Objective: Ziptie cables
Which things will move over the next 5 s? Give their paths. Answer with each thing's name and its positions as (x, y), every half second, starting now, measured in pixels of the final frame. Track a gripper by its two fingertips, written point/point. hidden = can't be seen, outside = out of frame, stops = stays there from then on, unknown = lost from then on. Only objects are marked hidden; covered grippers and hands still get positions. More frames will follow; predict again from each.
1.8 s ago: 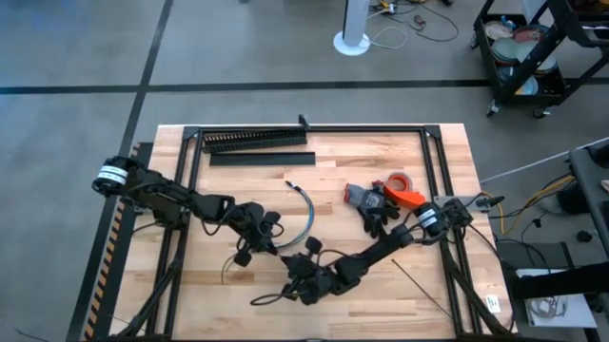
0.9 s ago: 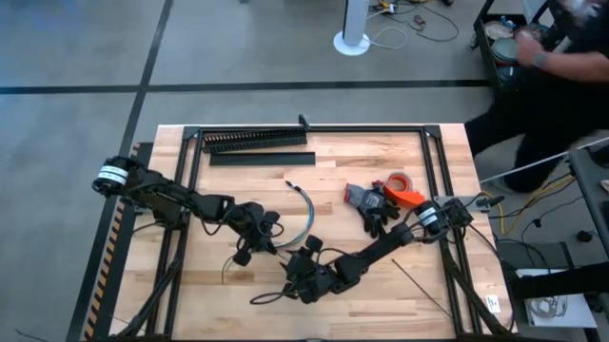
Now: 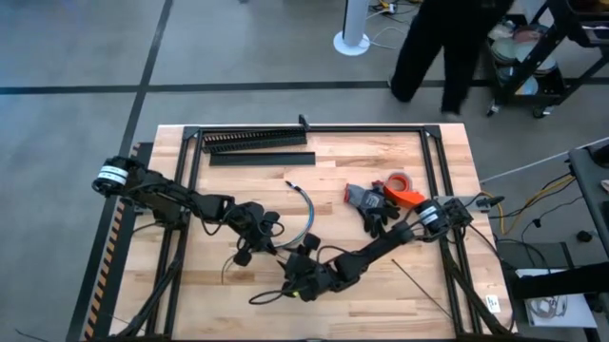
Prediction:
black zip tie: (277, 255) (277, 255) (277, 255) (278, 258) (279, 264) (281, 268) stops
right gripper: (284, 248)/(276, 260) (280, 250)/(274, 257) (279, 252)/(275, 256) (280, 256)/(278, 258) (288, 268)/(286, 270) (301, 280)/(298, 284) (285, 265)/(281, 272) (272, 253)/(267, 261) (269, 252)/(265, 257) (269, 255)/(267, 257) (274, 257)/(270, 261)

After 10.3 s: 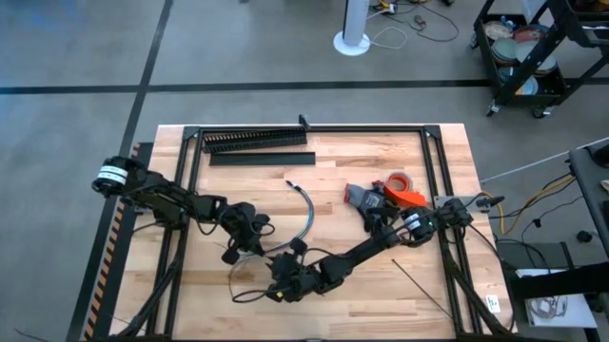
black zip tie: (287, 271) (287, 271) (289, 269) (290, 269) (290, 269) (290, 269) (290, 269) (293, 270) (290, 274) (283, 280) (277, 286)
left gripper: (265, 255)/(262, 256) (265, 255)/(262, 256) (265, 254)/(262, 256) (270, 251)/(263, 258) (270, 252)/(265, 257) (272, 255)/(269, 258) (271, 255)/(268, 257) (267, 254)/(265, 256) (265, 253)/(262, 255) (266, 250)/(261, 255) (278, 250)/(272, 258)
right gripper: (269, 256)/(265, 263) (267, 253)/(264, 259) (267, 254)/(264, 257) (267, 254)/(265, 256) (267, 254)/(265, 256) (267, 254)/(265, 256) (267, 254)/(265, 256) (270, 255)/(268, 257) (274, 261)/(272, 264) (282, 262)/(277, 270) (318, 258)/(309, 273)

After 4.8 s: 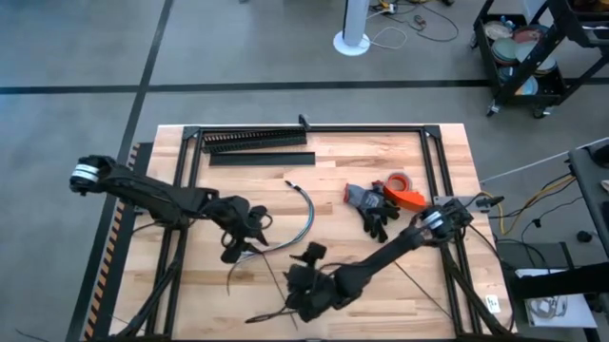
multicolored cable bundle: (285, 243) (285, 243) (285, 243) (277, 245) (265, 249) (260, 251) stops
black zip tie: (277, 286) (277, 286) (276, 287) (265, 291) (248, 297) (241, 299) stops
black zip tie: (422, 289) (422, 289) (422, 289) (421, 290) (420, 292) (397, 283) (359, 266) (328, 253) stops
left gripper: (269, 246)/(263, 255) (290, 256)/(286, 264) (285, 273)/(281, 278) (281, 271)/(279, 276) (280, 256)/(278, 263) (290, 249)/(290, 258) (308, 247)/(310, 258) (324, 245)/(326, 258) (328, 244)/(328, 260) (331, 244)/(330, 258) (331, 247)/(330, 255)
right gripper: (290, 256)/(283, 273) (360, 261)/(349, 273) (390, 255)/(380, 267) (399, 257)/(392, 267) (395, 265)/(391, 270) (371, 260)/(368, 263) (332, 247)/(330, 250) (301, 237)/(300, 239) (301, 238)/(300, 241) (301, 238)/(300, 241) (302, 238)/(301, 246)

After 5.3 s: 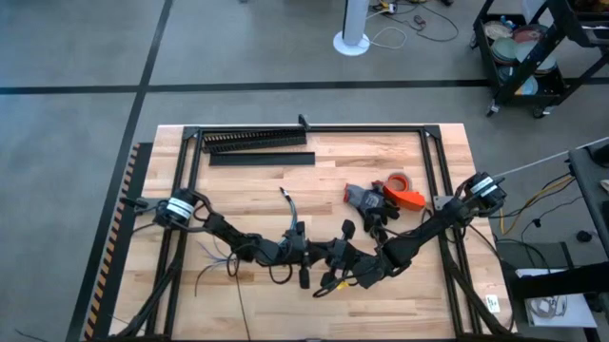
black zip tie: (325, 252) (316, 258) (306, 264) (303, 262) (304, 253) (300, 250) (284, 239) (265, 218) (260, 212) (258, 209) (258, 207)
left gripper: (330, 250)/(330, 254) (317, 256)/(317, 260) (304, 263)/(304, 266) (300, 260)/(300, 263) (303, 251)/(303, 254) (296, 245)/(295, 249) (269, 221)/(267, 233) (254, 204)/(253, 217) (255, 199)/(255, 208) (255, 199)/(255, 204) (255, 198)/(255, 201)
right gripper: (304, 238)/(302, 251) (311, 250)/(309, 262) (319, 261)/(317, 274) (317, 259)/(315, 269) (309, 249)/(307, 255) (302, 249)/(302, 252) (286, 241)/(286, 244) (266, 221)/(266, 224) (257, 216)/(257, 219) (255, 211)/(255, 214) (266, 209)/(267, 216)

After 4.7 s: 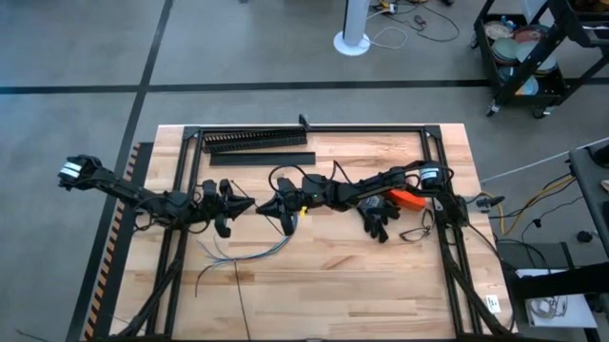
black zip tie: (241, 299) (241, 299) (241, 299) (241, 299) (240, 299) (238, 299) (236, 299) (234, 299) (218, 298) (210, 297) (213, 296)
black zip tie: (258, 208) (258, 207) (258, 206) (259, 207) (260, 208) (261, 208) (261, 209) (261, 209) (265, 211) (277, 223) (290, 243)
left gripper: (255, 199)/(255, 202) (255, 197)/(255, 200) (254, 194)/(254, 196) (255, 194)/(255, 196) (256, 194)/(256, 197) (257, 194)/(257, 197) (257, 194)/(257, 197) (258, 195)/(258, 198) (262, 197)/(262, 200) (274, 207)/(274, 210) (288, 224)/(288, 226)
right gripper: (255, 209)/(255, 212) (273, 210)/(275, 220) (282, 194)/(288, 219) (284, 194)/(292, 215) (287, 202)/(296, 215) (292, 208)/(300, 216) (296, 210)/(302, 215) (300, 211)/(304, 214) (298, 226)/(301, 229) (290, 230)/(292, 233) (296, 235)/(299, 238)

